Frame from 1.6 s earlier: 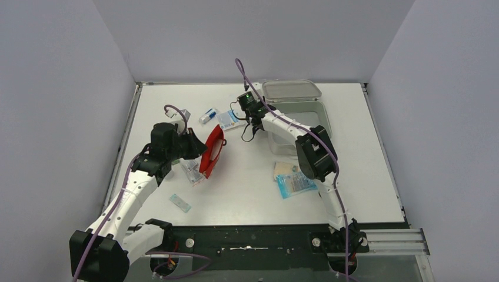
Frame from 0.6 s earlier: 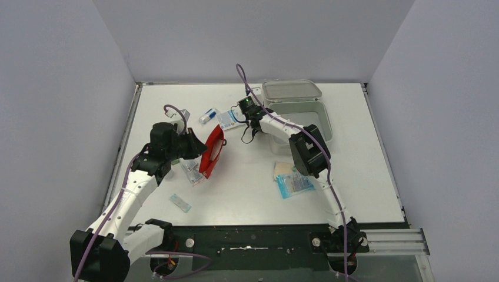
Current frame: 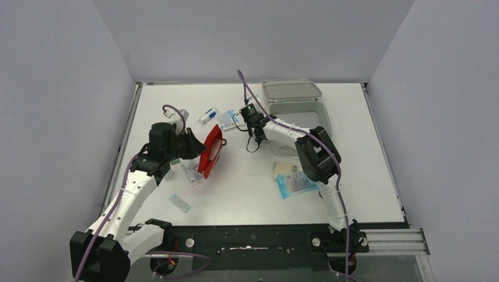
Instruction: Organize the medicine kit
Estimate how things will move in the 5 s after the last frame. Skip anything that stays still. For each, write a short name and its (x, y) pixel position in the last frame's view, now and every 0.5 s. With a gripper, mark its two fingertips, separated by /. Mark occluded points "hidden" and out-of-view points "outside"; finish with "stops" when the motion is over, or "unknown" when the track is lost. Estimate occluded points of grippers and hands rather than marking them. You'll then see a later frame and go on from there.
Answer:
red zip pouch: (211, 151) (211, 150) (212, 149) (215, 146) (218, 143) (220, 145) (224, 151) (236, 160) (242, 163) (241, 162) (243, 158)
small white packet: hidden hidden (239, 141) (230, 143) (222, 144) (223, 146) (229, 149) (242, 160) (246, 165) (246, 165) (249, 161)
left gripper: (205, 146)/(204, 150) (206, 145)/(206, 148) (207, 144)/(207, 147) (210, 142)/(209, 145) (213, 140)/(212, 143) (215, 141)/(214, 144) (218, 146)/(217, 149) (231, 155)/(230, 158) (235, 157)/(234, 160) (235, 156)/(232, 161) (229, 149)/(221, 159)
right gripper: (246, 105)/(249, 104) (242, 122)/(243, 123) (238, 137)/(238, 140) (228, 138)/(229, 141) (220, 139)/(221, 142) (225, 137)/(230, 144) (242, 132)/(252, 143) (243, 141)/(257, 147) (244, 152)/(260, 155) (246, 152)/(256, 155) (249, 146)/(253, 149)

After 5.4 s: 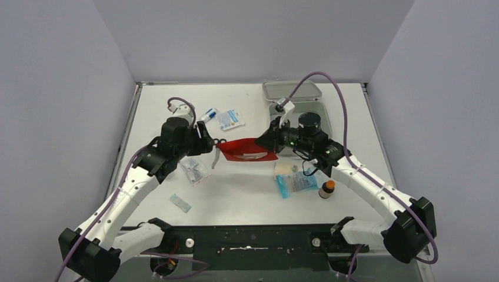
red zip pouch: (247, 150) (253, 139) (257, 137) (259, 137) (261, 139) (261, 143) (245, 140) (232, 139) (226, 142) stops
small white packet: (253, 156) (257, 145) (261, 143) (264, 143) (266, 144) (264, 148) hidden hidden hidden hidden hidden
teal bandage strip: (180, 203) (180, 203) (180, 203) (180, 203) (180, 203) hidden hidden (214, 136) (217, 138) (219, 141) (219, 142)
left gripper: (213, 139)/(211, 151) (186, 151)/(187, 170) (187, 190)/(170, 210) (188, 197)/(175, 214) (186, 198)/(178, 207) (188, 172)/(185, 176) (202, 154)/(200, 157) (214, 139)/(213, 142) (218, 142)/(217, 145) (222, 144)/(220, 147) (222, 145)/(221, 148)
right gripper: (257, 140)/(258, 143) (262, 130)/(264, 133) (266, 129)/(268, 132) (268, 129)/(270, 132) (271, 131)/(273, 134) (269, 137)/(271, 140) (253, 138)/(254, 141) (239, 139)/(240, 143) (234, 141)/(234, 145) stops

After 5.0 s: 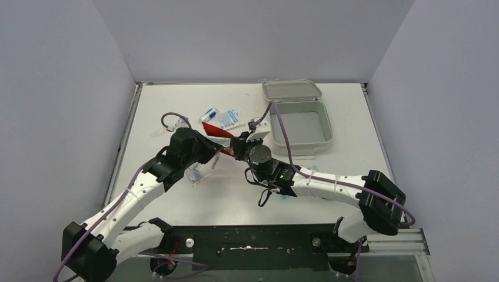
red zip pouch: (225, 142) (225, 141) (227, 142) (228, 144) (229, 145) (232, 146) (234, 143) (239, 142) (240, 145) (243, 145) (245, 144)
teal bandage strip: (219, 142) (220, 142) (223, 143) (225, 146) (226, 147) (229, 149) (231, 146) (235, 145) stops
left gripper: (222, 145)/(221, 148) (219, 140)/(222, 146) (215, 135)/(221, 144) (215, 134)/(219, 143) (215, 134)/(217, 144) (218, 134)/(220, 146) (218, 130)/(220, 142) (220, 127)/(225, 142) (217, 125)/(223, 141) (209, 114)/(218, 133) (172, 104)/(180, 124)
right gripper: (233, 141)/(234, 145) (234, 140)/(234, 144) (235, 140)/(236, 144) (236, 141)/(237, 145) (236, 141)/(237, 145) (239, 141)/(239, 145) (242, 138)/(243, 142) (245, 136)/(245, 140) (248, 139)/(249, 142) (252, 139)/(253, 143) (254, 139)/(255, 143)

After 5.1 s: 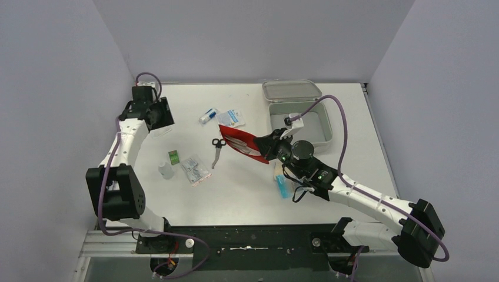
red zip pouch: (245, 144) (240, 147) (239, 149) (239, 149) (239, 152) (237, 155) (235, 157) (235, 157) (234, 158) stops
small white packet: (247, 150) (246, 154) (246, 156) (246, 156) (245, 159) (244, 162) (242, 163) stops
teal bandage strip: (239, 144) (233, 148) (232, 149) (232, 149) (231, 152) (229, 156) (228, 157) (228, 157) (226, 158) stops
pale translucent bandage strip: (161, 132) (161, 132) (161, 132) (161, 132) hidden hidden (166, 141) stops
left gripper: (167, 102)/(174, 123) (150, 102)/(159, 120) (155, 100)/(164, 119) (162, 108)/(167, 129) (166, 124)/(163, 137) (169, 141)/(159, 144) (167, 142)/(165, 144) (176, 137)/(172, 138) (178, 135)/(168, 136) (178, 139)/(165, 139) (176, 143)/(167, 142)
right gripper: (254, 139)/(255, 143) (252, 141)/(253, 145) (252, 143)/(253, 146) (253, 143)/(254, 146) (252, 146)/(253, 149) (250, 149)/(251, 152) (248, 150)/(248, 153) (246, 150)/(246, 154) stops

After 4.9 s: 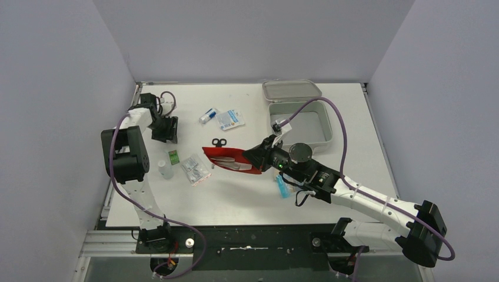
red zip pouch: (232, 160) (234, 159) (242, 157) (250, 154) (247, 158) (243, 162) (241, 164) (240, 166) (240, 163) (245, 161) (247, 158)
small white packet: (239, 166) (241, 166) (247, 164) (253, 159) hidden hidden hidden hidden hidden (249, 164) (250, 162)
teal bandage strip: (225, 160) (226, 160) (234, 158) (242, 154) hidden hidden hidden hidden hidden (240, 162) (241, 160)
pale translucent bandage strip: (169, 141) (171, 141) (175, 125) (211, 126) (230, 148) (239, 160) (239, 158) (237, 164) (239, 166) (238, 162) (239, 159)
left gripper: (177, 143)/(165, 142) (175, 140)/(172, 141) (175, 123)/(172, 124) (211, 124)/(209, 127) (228, 147)/(227, 150) (236, 158)/(235, 162) (236, 157)/(235, 160) (235, 162)/(234, 165) (236, 161)/(235, 167) (233, 153)/(221, 166) (221, 140)/(211, 156)
right gripper: (242, 153)/(243, 156) (244, 152)/(245, 156) (250, 150)/(251, 153) (260, 145)/(260, 148) (255, 148)/(256, 151) (250, 152)/(251, 155) (247, 155)/(248, 158) (246, 156)/(246, 159) (245, 153)/(246, 156) (251, 151)/(251, 154) (254, 148)/(255, 151)

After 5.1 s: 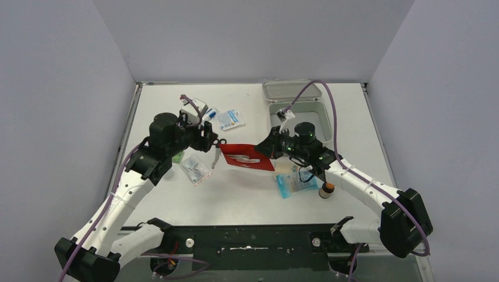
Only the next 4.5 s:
red zip pouch: (247, 157) (250, 161) (253, 170) (253, 172) (252, 174) (250, 163) (248, 151) (247, 139) (246, 132) (246, 127)
small white packet: (250, 160) (256, 166) (260, 174) (260, 175) (260, 177) (258, 166) (255, 154) (254, 141) hidden hidden
teal bandage strip: (241, 159) (244, 165) (246, 174) (246, 177) (246, 179) (246, 168) (245, 156) (245, 143) (245, 138) (244, 134)
pale translucent bandage strip: (239, 157) (241, 163) (244, 173) (244, 175) (244, 178) (243, 166) (242, 155) (241, 143) (241, 138) (242, 135)
left gripper: (217, 136)/(209, 151) (224, 151)/(208, 163) (227, 166)/(210, 177) (229, 169)/(219, 177) (232, 172)/(228, 175) (232, 161)/(228, 165) (231, 151)/(228, 155) (230, 142)/(228, 146) (231, 138)/(229, 142) (233, 135)/(231, 139)
right gripper: (255, 147)/(256, 150) (258, 152)/(259, 155) (262, 159)/(263, 162) (262, 160)/(263, 163) (261, 162)/(263, 165) (263, 153)/(272, 160) (264, 144)/(279, 155) (264, 134)/(278, 149) (252, 140)/(266, 154) (230, 153)/(246, 166)

